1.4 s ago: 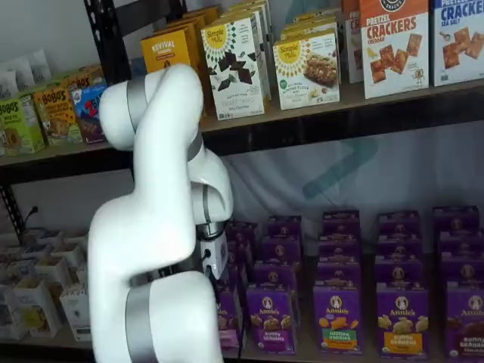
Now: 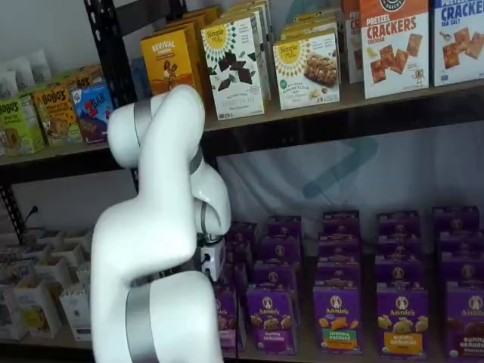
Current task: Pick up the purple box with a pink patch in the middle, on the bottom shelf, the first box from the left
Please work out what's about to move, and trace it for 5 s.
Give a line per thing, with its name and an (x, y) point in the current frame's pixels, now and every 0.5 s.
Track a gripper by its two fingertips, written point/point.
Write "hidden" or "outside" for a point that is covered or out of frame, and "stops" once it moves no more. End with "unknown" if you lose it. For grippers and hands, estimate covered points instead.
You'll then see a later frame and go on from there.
gripper: (211, 300)/(220, 278) (216, 303)/(224, 282) (216, 310)/(224, 289) (216, 315)/(224, 293) (216, 317)/(224, 295) (217, 316)/(223, 299) (217, 316)/(223, 300) (218, 315)/(223, 301) (219, 314)/(223, 303) stops

